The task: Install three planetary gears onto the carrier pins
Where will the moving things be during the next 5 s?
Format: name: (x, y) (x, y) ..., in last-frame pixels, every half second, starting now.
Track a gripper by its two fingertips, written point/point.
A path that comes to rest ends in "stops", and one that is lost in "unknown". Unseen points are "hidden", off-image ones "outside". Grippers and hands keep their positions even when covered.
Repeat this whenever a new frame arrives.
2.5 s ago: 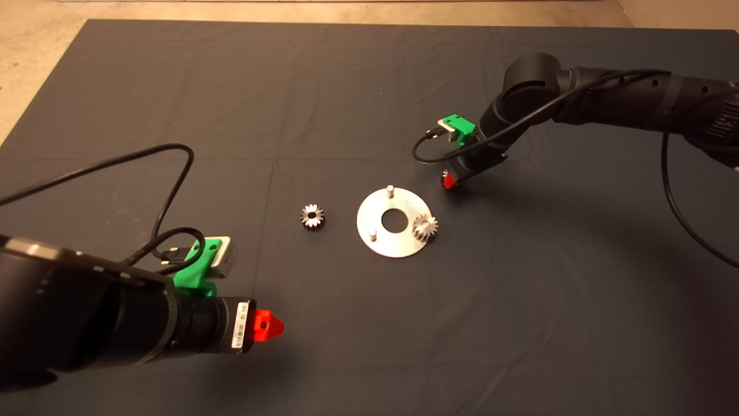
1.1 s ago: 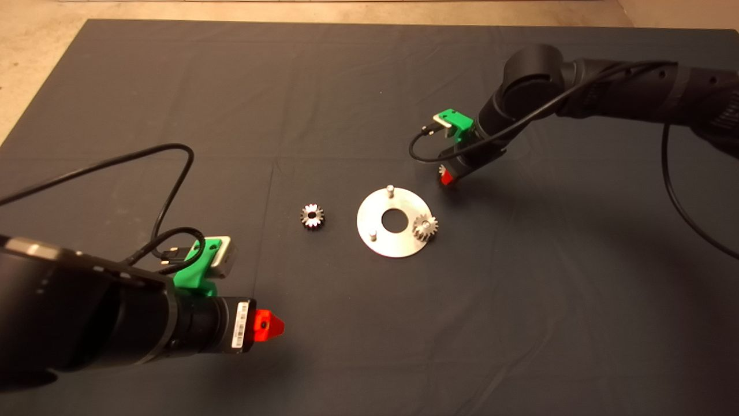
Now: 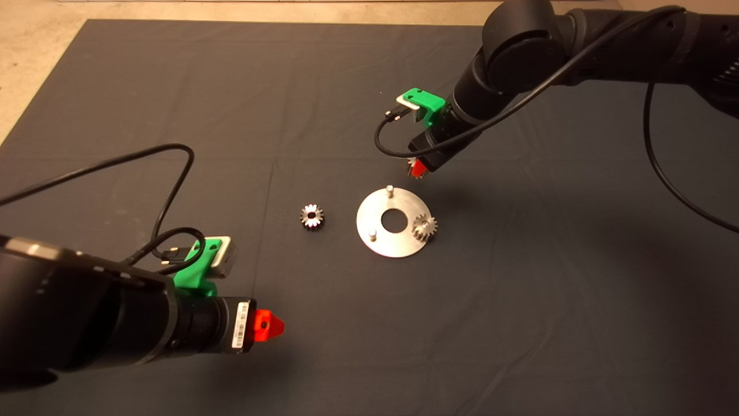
silver planetary gear: (416, 168) (405, 175) (398, 181) (394, 190) (395, 185) (402, 184) (402, 188) (393, 194) stops
robot's right gripper: (418, 172)/(428, 165) (405, 178)/(415, 170) (400, 184)/(410, 176) (396, 195)/(405, 186) (396, 185)/(405, 177) (405, 187)/(413, 178) (407, 189)/(416, 179) (390, 201)/(398, 191) (393, 194)/(401, 185) stops

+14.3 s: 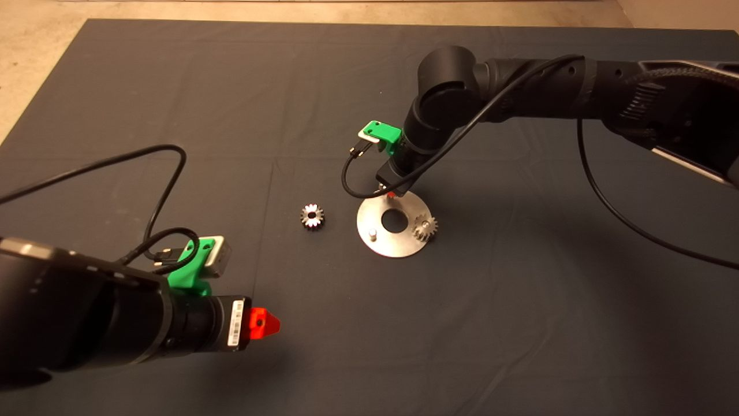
robot's right gripper: (393, 190)/(400, 182) (392, 190)/(399, 183) (392, 190)/(399, 183) (393, 190)/(400, 182) (394, 189)/(401, 181) (394, 189)/(402, 182) (394, 190)/(402, 182) (393, 190)/(403, 180) (391, 192)/(405, 178) (387, 194)/(405, 176) (383, 186)/(403, 162)

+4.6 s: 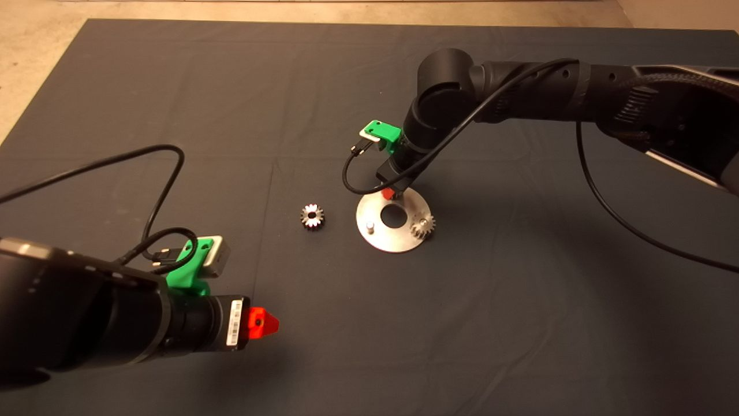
robot's left gripper: (202, 332)/(269, 326) (201, 332)/(268, 325) (204, 332)/(271, 326) (205, 332)/(272, 326) (228, 327)/(293, 335) (233, 288)/(291, 310) (221, 260)/(276, 288) (225, 248)/(277, 274) (243, 230)/(292, 254) (253, 222)/(301, 244) (259, 222)/(306, 242)
robot's right gripper: (387, 195)/(406, 176) (396, 182)/(416, 158) (493, 231)/(517, 201) (521, 311)/(545, 285) (526, 315)/(551, 290) (551, 312)/(579, 290) (556, 313)/(585, 291) stops

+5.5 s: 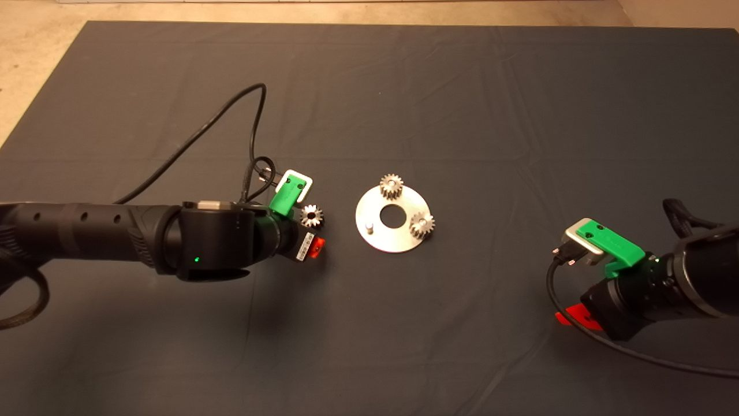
robot's left gripper: (273, 220)/(320, 240) (289, 218)/(334, 237) (292, 216)/(332, 232) (297, 216)/(332, 230) (298, 215)/(330, 228) (299, 213)/(329, 225) (301, 209)/(328, 219) (301, 217)/(327, 227) (298, 218)/(320, 226) stops

